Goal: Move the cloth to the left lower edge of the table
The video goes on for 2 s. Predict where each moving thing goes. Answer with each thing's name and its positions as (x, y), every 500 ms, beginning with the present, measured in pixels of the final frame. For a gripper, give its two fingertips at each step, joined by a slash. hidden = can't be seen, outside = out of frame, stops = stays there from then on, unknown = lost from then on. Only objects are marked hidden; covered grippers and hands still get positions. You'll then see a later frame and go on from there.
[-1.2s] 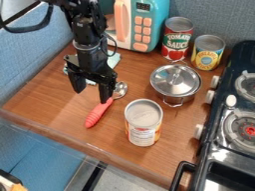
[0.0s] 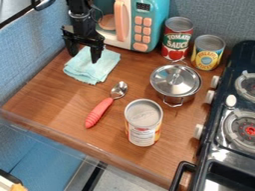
light blue cloth: (92, 65) (92, 65) (83, 75) (71, 87) (65, 95)
black robot gripper: (73, 56)/(94, 63) (83, 62)/(102, 69) (75, 73)/(94, 80) (62, 86)/(82, 94) (55, 94)/(75, 102)

